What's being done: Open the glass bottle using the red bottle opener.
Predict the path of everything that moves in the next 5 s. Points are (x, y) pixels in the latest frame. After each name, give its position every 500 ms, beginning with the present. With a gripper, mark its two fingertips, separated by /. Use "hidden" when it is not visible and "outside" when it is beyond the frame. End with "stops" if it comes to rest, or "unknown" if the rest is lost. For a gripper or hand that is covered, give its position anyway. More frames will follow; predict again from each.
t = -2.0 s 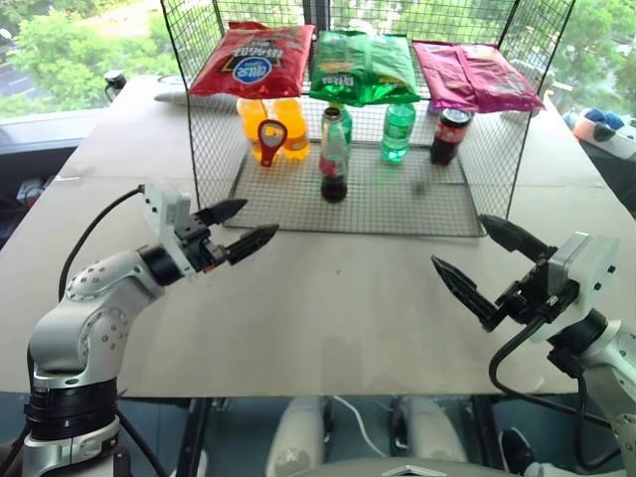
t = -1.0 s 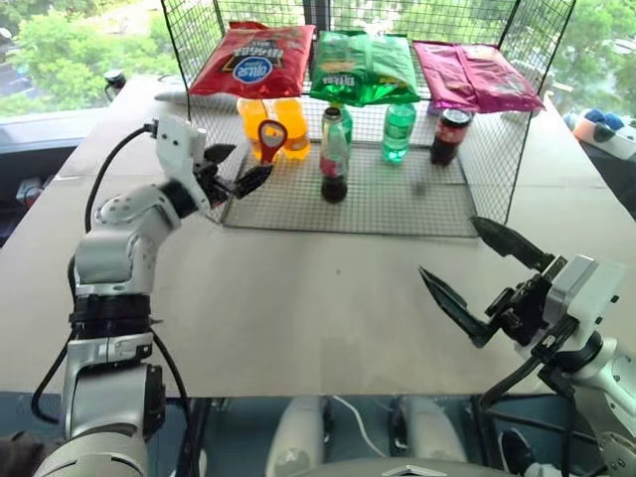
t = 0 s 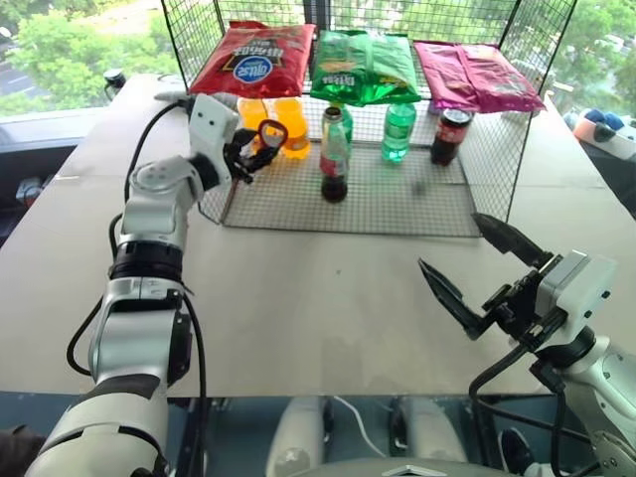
red bottle opener: (271, 141) (273, 137) (269, 156) (322, 199) (341, 213) (347, 226) (350, 230) (389, 219) (417, 214) (445, 208) (453, 208)
left gripper: (258, 132)/(279, 149) (269, 135)/(274, 138) (263, 154)/(268, 157) (312, 196)/(317, 200) (331, 210)/(336, 215) (336, 219)/(341, 224) (335, 215)/(339, 234) (323, 192)/(335, 216) (322, 163)/(344, 186) (321, 134)/(353, 156) (327, 131)/(358, 150)
right gripper: (472, 214)/(418, 258) (472, 214)/(418, 257) (464, 224)/(414, 266) (411, 230)/(378, 262) (368, 233)/(339, 257) (348, 239)/(337, 248) (346, 243)/(341, 248) (390, 230)/(385, 234) (423, 221)/(417, 227) (456, 213)/(449, 219) (465, 213)/(458, 219)

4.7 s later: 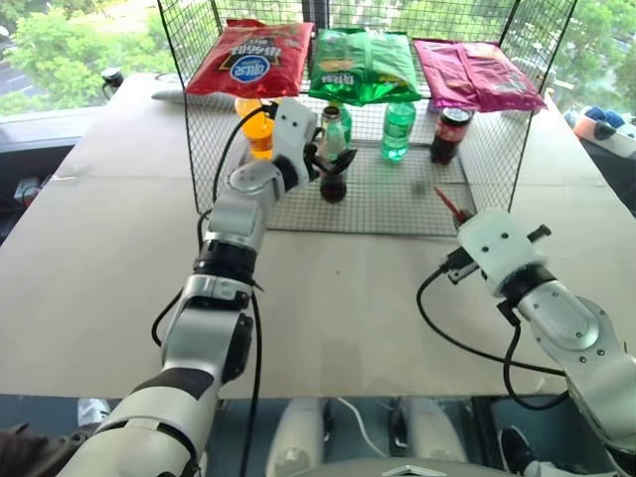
red bottle opener: (452, 207) (454, 209) (455, 211) (454, 211) (455, 212) (453, 214) (450, 212) (438, 205) (403, 199) (381, 204) (374, 205)
glass cola bottle: (333, 159) (336, 159) (338, 159) (344, 171) (356, 206) (356, 235) (355, 241) stops
red metal bottle cap: (332, 112) (337, 112) (340, 111) (341, 119) (356, 156) (359, 194) (359, 200) stops
left gripper: (323, 128)/(358, 150) (329, 133)/(358, 151) (334, 137)/(359, 151) (342, 148)/(365, 164) (359, 181)/(379, 208) (356, 207)/(379, 247) (356, 207)/(377, 238) (359, 204)/(376, 224) stops
right gripper: (464, 212)/(457, 218) (466, 214)/(459, 220) (467, 216)/(460, 222) (465, 216)/(458, 222) (466, 216)/(459, 222) (465, 218)/(458, 224) (462, 215)/(455, 221) (449, 205)/(443, 212) (414, 195)/(410, 203) (393, 196)/(389, 206) (386, 197)/(382, 207)

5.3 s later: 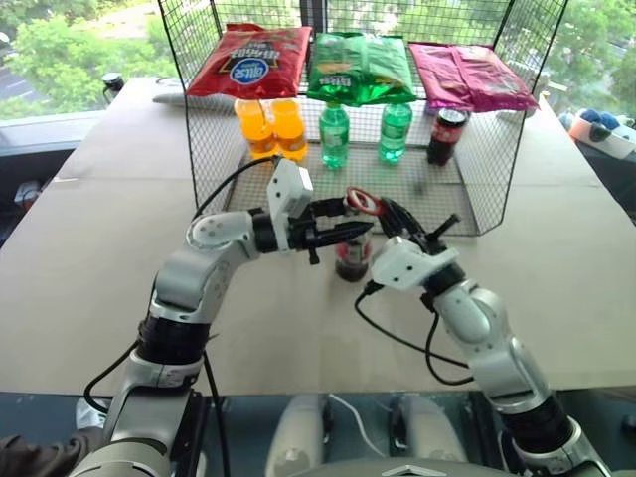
red bottle opener: (372, 205) (377, 206) (380, 204) (382, 200) (384, 194) (404, 184) (407, 197) (404, 205) (389, 199) (382, 189) (410, 186)
red metal bottle cap: (355, 201) (358, 202) (360, 202) (362, 202) (363, 202) (361, 203) (353, 203) (349, 202) (346, 190) (313, 168) (264, 175)
right gripper: (383, 198)/(379, 208) (388, 196)/(385, 207) (391, 193)/(389, 205) (393, 187)/(392, 200) (395, 179)/(394, 192) (413, 167)/(413, 181) (417, 184)/(416, 196) (415, 193)/(414, 205) (399, 187)/(399, 199) (393, 179)/(392, 190) (418, 187)/(414, 194)

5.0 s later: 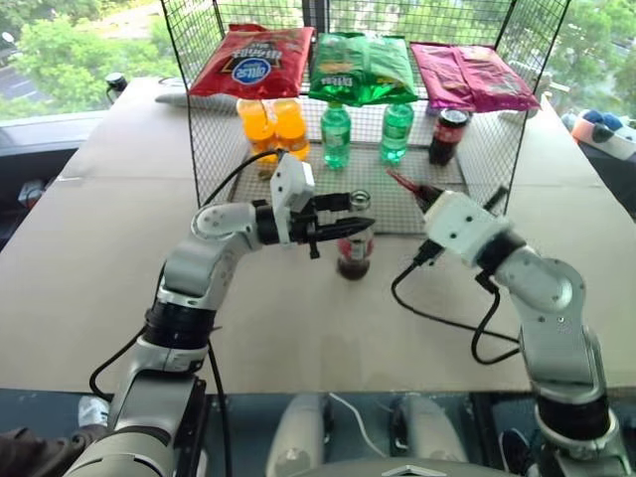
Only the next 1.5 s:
red bottle opener: (410, 186) (411, 258) (407, 266) (406, 266)
left gripper: (358, 200)/(376, 221) (356, 201)/(373, 222) (350, 197)/(371, 241) (329, 207)/(347, 247)
right gripper: (418, 187)/(414, 194) (417, 266)/(410, 272) (430, 264)/(399, 271) (451, 241)/(415, 260)

